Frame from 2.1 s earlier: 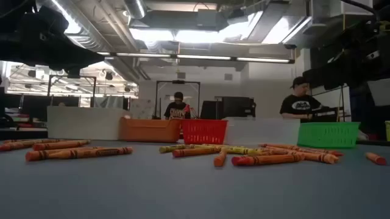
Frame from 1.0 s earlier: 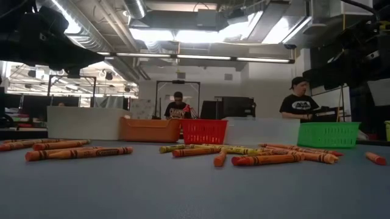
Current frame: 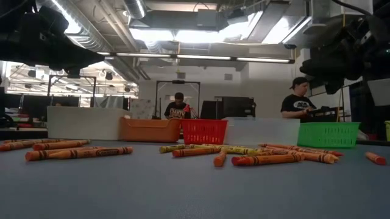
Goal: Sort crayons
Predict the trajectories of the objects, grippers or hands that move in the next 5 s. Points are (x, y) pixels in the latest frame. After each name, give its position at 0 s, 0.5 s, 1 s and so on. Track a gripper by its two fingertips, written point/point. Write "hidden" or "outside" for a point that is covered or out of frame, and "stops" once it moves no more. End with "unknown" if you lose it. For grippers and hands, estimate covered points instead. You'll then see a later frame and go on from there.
peach-orange crayon: (279, 147) (279, 147) (279, 147) (279, 147) (279, 147) (279, 147) (278, 147) (277, 146) (274, 132) (268, 112) (265, 100)
robot's right gripper: (305, 66)/(302, 71) (309, 28)/(302, 40) (279, 48)/(278, 56) (265, 99)/(266, 101) (270, 135)/(272, 135) (274, 151)/(276, 149) (275, 151)/(276, 151) (276, 150)/(276, 149) (274, 138)/(274, 138) (265, 105)/(265, 105) (266, 100)/(267, 99)

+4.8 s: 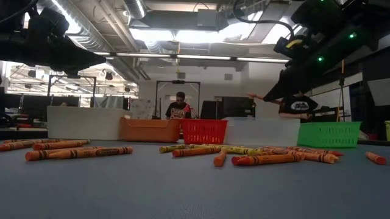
robot's left gripper: (106, 61)/(106, 61) (106, 61)/(106, 61) (106, 61)/(106, 61) (106, 61)/(106, 61) (107, 62)/(106, 62) (109, 34)/(107, 26) (112, 52)/(112, 47) (86, 92)/(88, 89) (73, 115)/(76, 115) (56, 136)/(57, 138) (49, 144)/(50, 146)

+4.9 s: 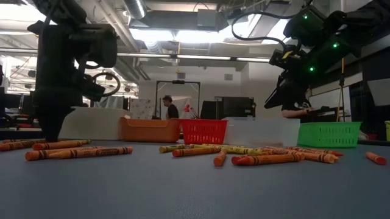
orange crayon: (33, 142) (34, 141) (54, 130) (95, 108) hidden hidden hidden hidden hidden hidden hidden
robot's left gripper: (48, 143)/(49, 146) (51, 145)/(51, 145) (71, 134)/(71, 134) (126, 97)/(127, 97) (156, 84)/(156, 84) (153, 87)/(154, 87) (152, 88)/(153, 88) (151, 89)/(155, 88) (137, 97)/(140, 92) (98, 109)/(105, 107) (83, 132)/(91, 130)

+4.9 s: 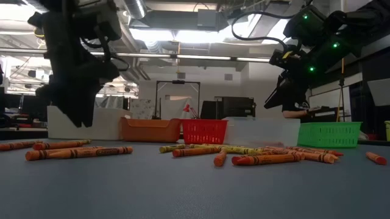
yellow crayon: (70, 142) (70, 142) (70, 142) (71, 142) (73, 140) (95, 113) (112, 87) (107, 88) hidden hidden hidden
robot's left gripper: (82, 128)/(89, 127) (82, 139)/(90, 137) (85, 144)/(93, 142) (87, 144)/(91, 143) (91, 142)/(91, 142) (115, 111)/(116, 111) (127, 81)/(127, 81) (120, 84)/(120, 84) (109, 90)/(110, 90) stops
robot's right gripper: (266, 108)/(268, 104) (266, 108)/(268, 104) (266, 108)/(268, 104) (266, 108)/(268, 104) (266, 108)/(268, 104) (266, 108)/(268, 104) (265, 108)/(266, 105) (265, 108)/(266, 105) (265, 108)/(266, 105) (264, 109)/(265, 106) (254, 83)/(253, 83)

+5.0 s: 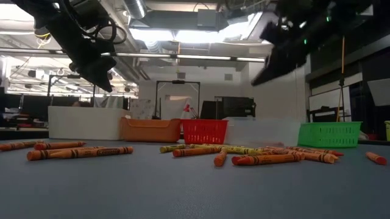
red-orange crayon: (376, 158) (376, 158) (376, 158) (376, 158) (376, 158) (374, 158) (366, 157) (356, 146) (340, 119) (324, 92) (315, 87)
robot's right gripper: (254, 83)/(253, 83) (296, 65)/(288, 75) (355, 69)/(336, 79) (383, 104)/(357, 109) (384, 152)/(358, 150) (381, 166)/(356, 163) (372, 165)/(359, 163) (366, 164)/(363, 164) (359, 137)/(358, 137) (327, 95)/(326, 95) (314, 87)/(314, 87)

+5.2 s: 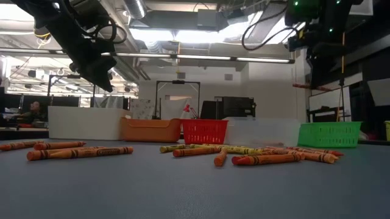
robot's left gripper: (108, 90)/(111, 91) (108, 90)/(111, 91) (108, 90)/(111, 91) (108, 90)/(111, 91) (108, 90)/(111, 91) (109, 90)/(112, 91) (120, 84)/(121, 80) (85, 79)/(85, 73) (32, 102)/(39, 99) (25, 122)/(34, 121) (34, 137)/(42, 137)

